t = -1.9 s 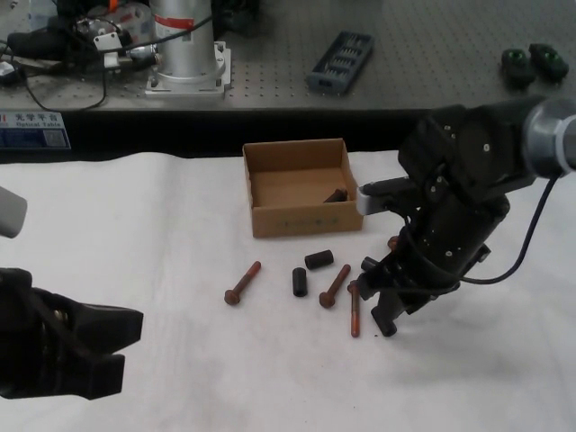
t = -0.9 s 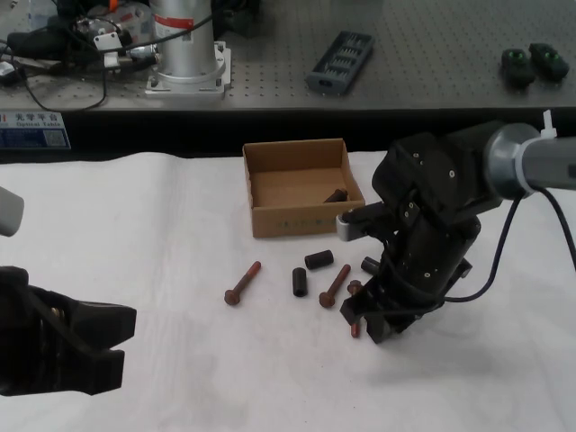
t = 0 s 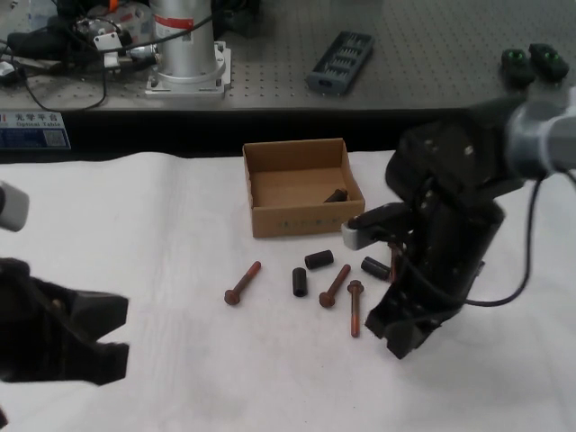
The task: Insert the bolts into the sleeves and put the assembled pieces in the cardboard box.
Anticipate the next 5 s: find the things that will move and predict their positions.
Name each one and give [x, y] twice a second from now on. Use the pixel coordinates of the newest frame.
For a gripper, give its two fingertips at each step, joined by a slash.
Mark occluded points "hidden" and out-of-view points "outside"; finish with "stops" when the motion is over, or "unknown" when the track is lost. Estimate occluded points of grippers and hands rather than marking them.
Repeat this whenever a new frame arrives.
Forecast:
black cylindrical sleeve: hidden [455, 355] [514, 346] [522, 342] [531, 339] [537, 336] [534, 338] [531, 339] [511, 326] [425, 257] [346, 241]
rusty bolt: [356, 308] [356, 308] [356, 308] [356, 308] [356, 308] [356, 302] [356, 275] [356, 248] [349, 221] [315, 197] [300, 176]
robot's left gripper: [114, 299]/[115, 299] [236, 312]/[239, 314] [331, 261]/[351, 270] [374, 287]/[393, 294] [364, 294]/[383, 302] [363, 298]/[381, 307] [365, 295]/[382, 303] [376, 297]/[382, 300] [374, 193]/[381, 194] [330, 178]/[337, 178] [296, 127]/[303, 127]
robot's right gripper: [401, 353]/[408, 348] [471, 371]/[479, 364] [523, 369]/[531, 362] [547, 359]/[556, 353] [547, 361]/[556, 354] [547, 362]/[556, 355] [547, 362]/[556, 355] [548, 364]/[557, 357] [511, 345]/[518, 340] [415, 277]/[420, 274] [271, 245]/[276, 243]

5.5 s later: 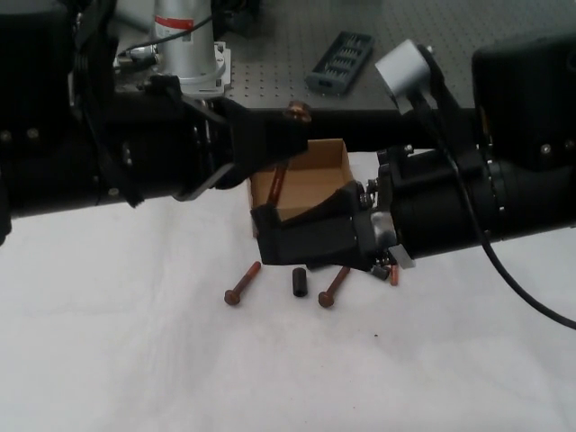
black cylindrical sleeve: [268, 225] [273, 226] [271, 219] [268, 209] [265, 199] [265, 196] [284, 178] [293, 174] [286, 187] [277, 186] [272, 177]
rusty bolt: [285, 156] [272, 146] [268, 139] [267, 134] [265, 128] [265, 127] [266, 133] [267, 131] [269, 119] [271, 110] [273, 104]
robot's left gripper: [287, 122]/[293, 122] [275, 118]/[281, 116] [272, 107]/[278, 105] [272, 105]/[278, 103] [272, 100]/[278, 99] [272, 101]/[278, 99] [270, 97]/[276, 95] [271, 108]/[277, 107] [272, 92]/[278, 91] [274, 77]/[280, 76] [277, 78]/[283, 77]
robot's right gripper: [264, 243]/[270, 242] [266, 243]/[272, 242] [266, 236]/[272, 235] [260, 219]/[267, 218] [259, 214]/[265, 214] [259, 210]/[266, 210] [284, 188]/[290, 188] [289, 203]/[295, 204] [281, 197]/[286, 198] [270, 203]/[275, 203] [267, 190]/[271, 191]

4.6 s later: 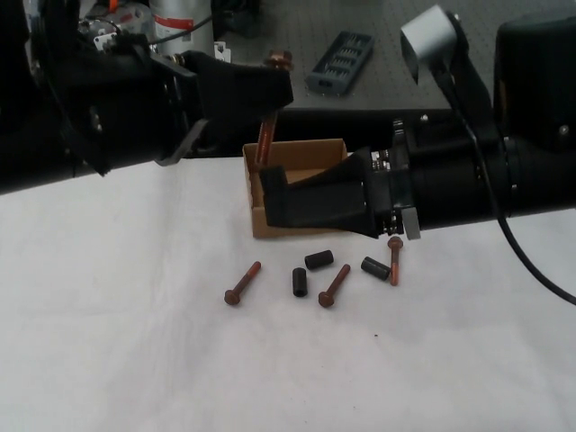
black cylindrical sleeve: [275, 186] [272, 174] [269, 171] [283, 165] [299, 169] [304, 173] [306, 177] [310, 167] [314, 153] [310, 155] [306, 158]
rusty bolt: [271, 108] [274, 103] [273, 103] [277, 100] [285, 109] [293, 131] [301, 155] [310, 163] [319, 167] [313, 167] [308, 166]
robot's left gripper: [274, 77]/[280, 76] [278, 77]/[284, 75] [278, 75]/[284, 73] [277, 72]/[283, 71] [277, 80]/[283, 79] [286, 117]/[292, 116] [291, 124]/[296, 123] [288, 142]/[314, 135] [208, 156]/[233, 158] [17, 251]/[57, 270] [3, 248]/[44, 267]
robot's right gripper: [270, 203]/[275, 203] [266, 187]/[271, 187] [265, 184]/[270, 185] [285, 175]/[289, 176] [298, 180]/[302, 180] [301, 189]/[304, 184] [303, 192]/[306, 187] [303, 192]/[306, 187] [303, 155]/[308, 154] [278, 143]/[284, 145] [300, 168]/[306, 170]

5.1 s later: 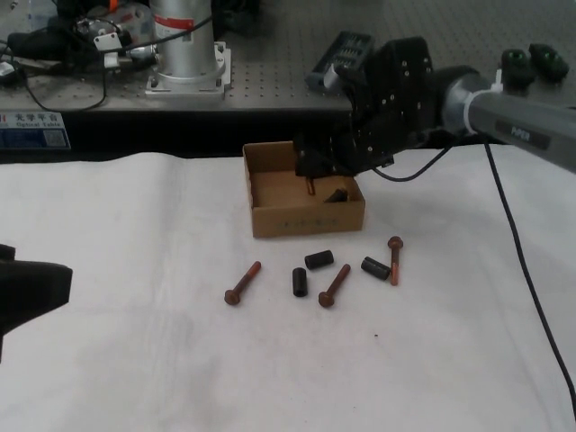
black cylindrical sleeve: [305, 158] [282, 201] [268, 204] stops
rusty bolt: [307, 166] [284, 204] [273, 207] stops
rusty bolt: [395, 260] [395, 260] [395, 260] [395, 260] [395, 260] [395, 260] [395, 260] [395, 260] [395, 260] [394, 261] [406, 252]
robot's left gripper: [3, 248]/[44, 267] [3, 248]/[44, 267] outside/[22, 256] outside/[21, 255] outside/[21, 255] outside/[21, 255] outside/[21, 255] [4, 249]/[49, 268] [9, 252]/[53, 270] [3, 227]/[49, 245] [2, 220]/[49, 238]
robot's right gripper: [302, 170]/[309, 171] [310, 181]/[329, 184] [376, 161]/[400, 157] [439, 297]/[469, 287] [494, 358]/[528, 350] [422, 284]/[447, 287] [398, 244]/[420, 248] [390, 266]/[410, 271] [384, 263]/[404, 268] [385, 257]/[396, 260] [397, 265]/[401, 266]

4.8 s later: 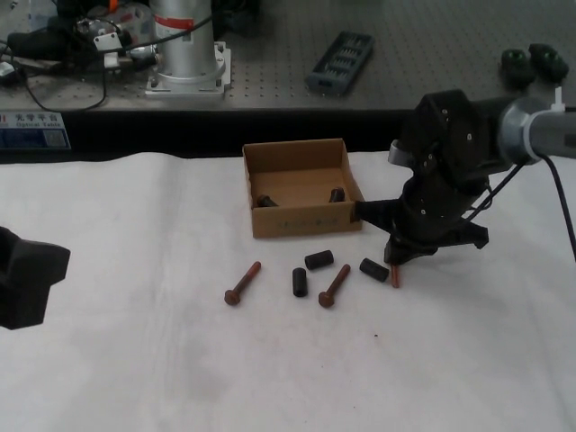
rusty bolt: [394, 263] [423, 235] [533, 273] hidden hidden hidden hidden hidden hidden hidden hidden
rusty bolt: [335, 286] [335, 286] [335, 286] [335, 286] [335, 286] [335, 286] [335, 286] [335, 286] [335, 286] [338, 287] [347, 290]
robot's left gripper: [2, 227]/[48, 245] [18, 201]/[64, 216] [211, 243]/[247, 244] [320, 260]/[341, 254] [312, 287]/[338, 280] [301, 282]/[328, 282] [305, 278]/[331, 278] [300, 274]/[322, 275] [299, 280]/[321, 282] [307, 280]/[321, 281] [324, 257]/[337, 256]
robot's right gripper: [392, 261]/[396, 262] [414, 235]/[418, 235] [544, 269]/[550, 269] outside outside outside outside outside outside outside outside

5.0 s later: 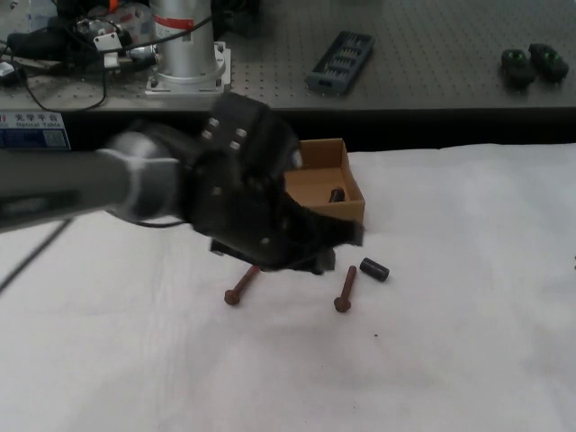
rusty bolt: hidden [471, 250] [297, 178] [293, 160] [290, 147] [288, 148] [287, 149] [288, 148] [287, 137] [286, 129] [285, 128]
black cylindrical sleeve: hidden [278, 269] [280, 241] [279, 232] [278, 225] [278, 225] [278, 225] [278, 225] [278, 225] [277, 220] [276, 213]
robot's left gripper: [324, 257]/[337, 256] [272, 266]/[284, 267] [266, 250]/[273, 253] [267, 250]/[273, 253] [265, 235]/[271, 237] [265, 235]/[271, 237] [265, 235]/[271, 236] [265, 235]/[271, 236] [265, 235]/[271, 236] [265, 233]/[271, 236] [262, 222]/[268, 224]
robot's right gripper: outside [429, 221]/[433, 221] [283, 143]/[286, 145] [281, 121]/[284, 124] [281, 121]/[284, 124] [279, 123]/[282, 126] [278, 123]/[281, 126] [278, 123]/[281, 126] [280, 109]/[283, 112] [275, 107]/[277, 111] [274, 105]/[276, 109]

